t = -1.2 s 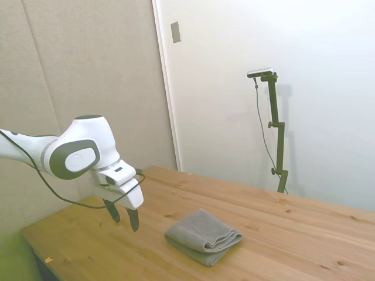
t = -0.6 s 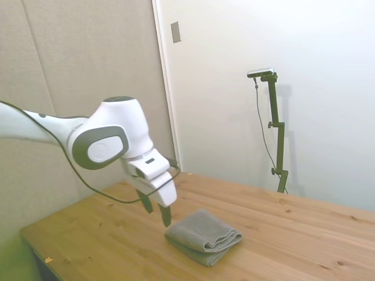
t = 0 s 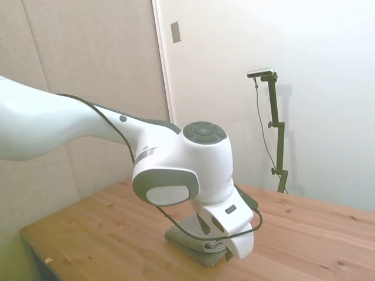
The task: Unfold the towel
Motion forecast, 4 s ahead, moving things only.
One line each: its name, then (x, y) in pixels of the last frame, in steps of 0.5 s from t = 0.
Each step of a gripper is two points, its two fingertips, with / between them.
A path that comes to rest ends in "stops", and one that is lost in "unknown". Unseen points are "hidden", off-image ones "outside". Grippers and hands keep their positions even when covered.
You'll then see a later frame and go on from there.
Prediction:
gray towel: (203, 237) (203, 237) (203, 237) (203, 237) (204, 236) (198, 226) (186, 221) (179, 223) (179, 224)
gripper: (229, 258)/(209, 233) (212, 253)/(192, 231) (210, 254)/(191, 233) (208, 252)/(192, 235) (205, 239)/(199, 233) (184, 189)/(184, 189) (150, 179)/(150, 179) (145, 189)/(144, 189) (150, 187)/(141, 183)

